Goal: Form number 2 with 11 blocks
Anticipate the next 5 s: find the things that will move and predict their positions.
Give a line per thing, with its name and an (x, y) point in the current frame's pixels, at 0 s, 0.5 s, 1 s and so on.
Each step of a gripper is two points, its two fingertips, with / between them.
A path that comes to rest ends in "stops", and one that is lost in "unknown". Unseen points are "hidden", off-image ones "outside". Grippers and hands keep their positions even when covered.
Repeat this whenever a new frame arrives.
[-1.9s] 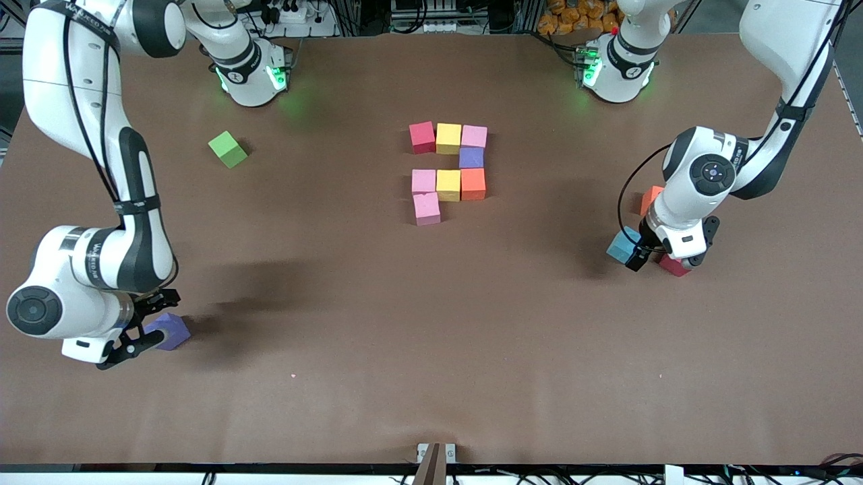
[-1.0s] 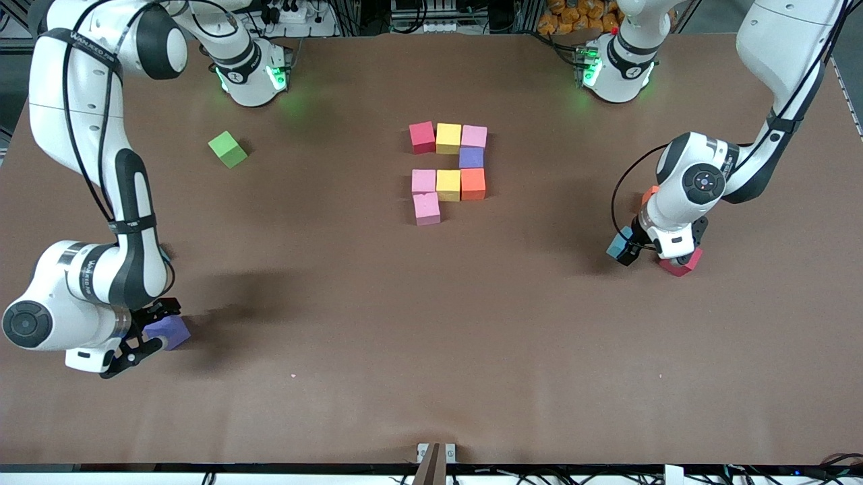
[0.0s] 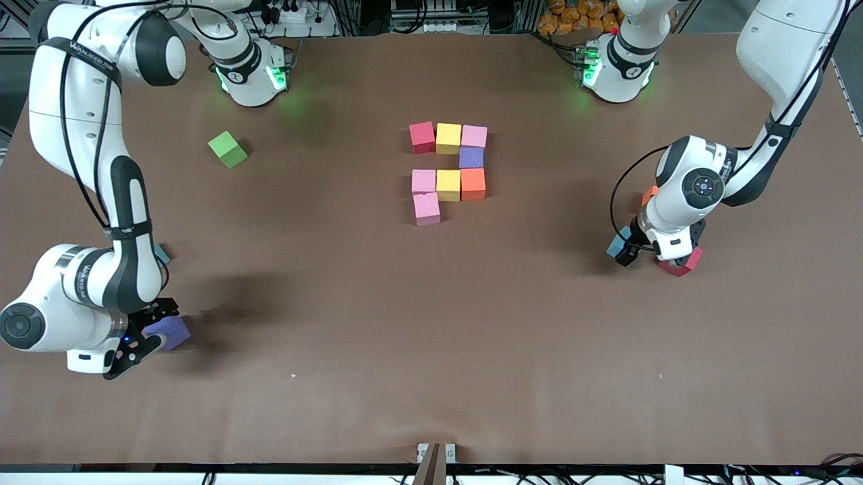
purple block: (169, 331) (170, 331) (171, 331) (173, 331) (187, 324) (214, 316) (282, 291) (362, 262) (417, 244) (431, 242) (429, 241)
light blue block: (626, 247) (626, 246) (627, 245) (628, 245) (640, 250) (642, 253) (623, 250) (598, 246) (583, 246) (578, 249) (573, 251)
robot's left gripper: (620, 259)/(635, 231) (620, 259)/(634, 230) (620, 259)/(634, 231) (624, 257)/(632, 238) (636, 266)/(641, 246) (646, 268)/(652, 246) (617, 266)/(624, 244) (585, 259)/(593, 238) (583, 262)/(588, 240) (576, 265)/(580, 242) (572, 267)/(575, 244)
robot's right gripper: (141, 335)/(173, 312) (144, 337)/(175, 314) (152, 336)/(175, 317) (156, 334)/(173, 321) (169, 327)/(186, 315) (201, 314)/(219, 306) (246, 299)/(267, 296) (353, 253)/(374, 256) (410, 227)/(429, 233) (422, 229)/(442, 231) (417, 233)/(437, 232)

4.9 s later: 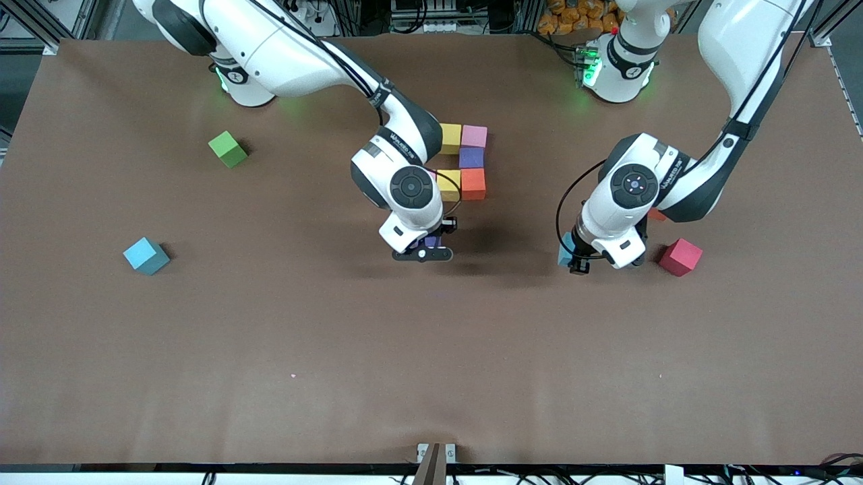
light blue block: (573, 251) (570, 253) (569, 253) (569, 254) (569, 255) (567, 255) (562, 255) (558, 256) (531, 247) (499, 236) (472, 228)
robot's left gripper: (573, 266)/(575, 243) (570, 270)/(572, 247) (569, 269)/(571, 247) (570, 271)/(572, 248) (569, 271)/(571, 248) (569, 271)/(570, 248) (568, 273)/(570, 250) (561, 274)/(562, 251) (529, 262)/(528, 240) (494, 250)/(493, 228) (473, 238)/(471, 217)
robot's right gripper: (418, 232)/(438, 232) (413, 235)/(432, 234) (417, 237)/(436, 234) (420, 235)/(440, 232) (421, 231)/(440, 227) (416, 232)/(435, 228) (416, 227)/(444, 221) (404, 227)/(440, 220) (356, 219)/(398, 216) (238, 196)/(287, 202) (131, 177)/(184, 182)

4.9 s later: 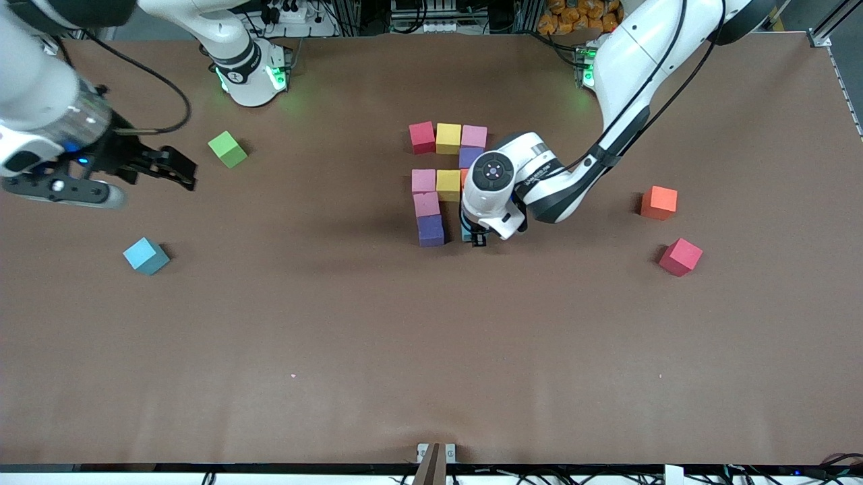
light blue block: (473, 228) (461, 228) stops
robot's left gripper: (475, 239)/(473, 217) (463, 237)/(461, 215) (456, 238)/(455, 217) (457, 242)/(455, 221) (456, 244)/(454, 223) (454, 245)/(453, 219) (462, 250)/(460, 217) (482, 256)/(483, 219) (557, 275)/(561, 237) (635, 273)/(644, 236) (671, 266)/(683, 234)
robot's right gripper: (140, 179)/(193, 185) (95, 170)/(149, 171) (76, 173)/(129, 174) (75, 174)/(128, 174) (65, 179)/(121, 179) (54, 180)/(110, 181) (52, 175)/(108, 176) (59, 176)/(114, 177) (65, 181)/(118, 181) stops

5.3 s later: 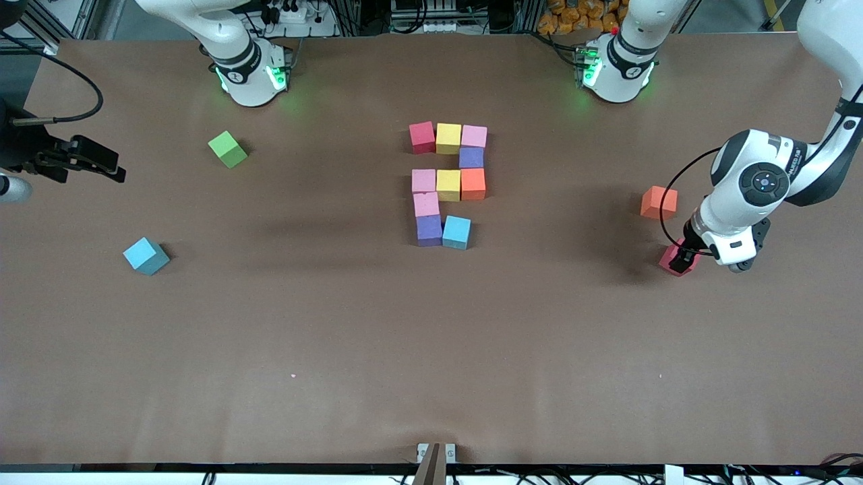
red block: (680, 257) (679, 257) (676, 256) (667, 257) (657, 257) (621, 255) (563, 252) (521, 242) (498, 240) (489, 235) (484, 234)
robot's left gripper: (675, 265)/(689, 234) (680, 267)/(694, 237) (676, 269)/(689, 240) (677, 266)/(687, 245) (672, 270)/(679, 250) (616, 271)/(620, 249) (564, 266)/(565, 244) (521, 257)/(521, 235) (497, 254)/(496, 233) (488, 247)/(486, 226) (482, 243)/(480, 222)

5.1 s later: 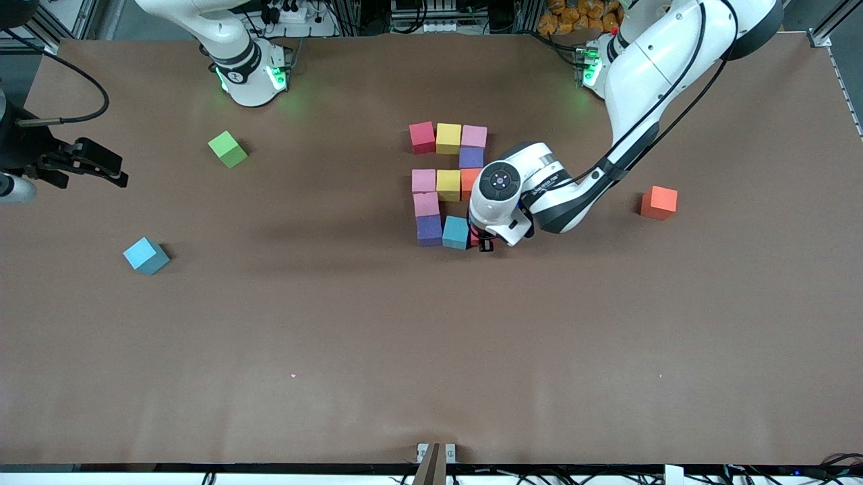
robot's left gripper: (482, 243)/(480, 222) (477, 244)/(475, 223) (476, 245)/(474, 224) (478, 248)/(475, 222) (478, 251)/(476, 218) (478, 250)/(476, 217) (477, 247)/(477, 213) (478, 247)/(477, 213) (482, 255)/(483, 219) (519, 281)/(522, 241) (575, 284)/(585, 242)
robot's right gripper: (70, 183)/(125, 182) (70, 183)/(124, 182) (70, 183)/(124, 182) (70, 183)/(124, 182) (69, 184)/(124, 183) (66, 186)/(121, 185) (47, 188)/(105, 184) stops

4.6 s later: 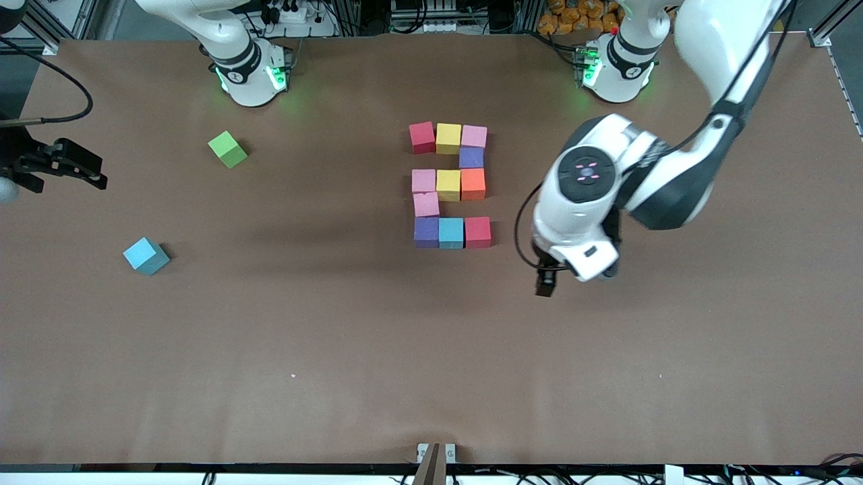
robot's left gripper: (540, 286)/(543, 244) (585, 283)/(599, 240) (630, 258)/(658, 221) (680, 231)/(721, 204) (725, 174)/(782, 159) (725, 160)/(785, 153) (714, 169)/(772, 165) (740, 173)/(797, 167) (749, 175)/(808, 173) (741, 175)/(800, 174) (735, 174)/(794, 174)

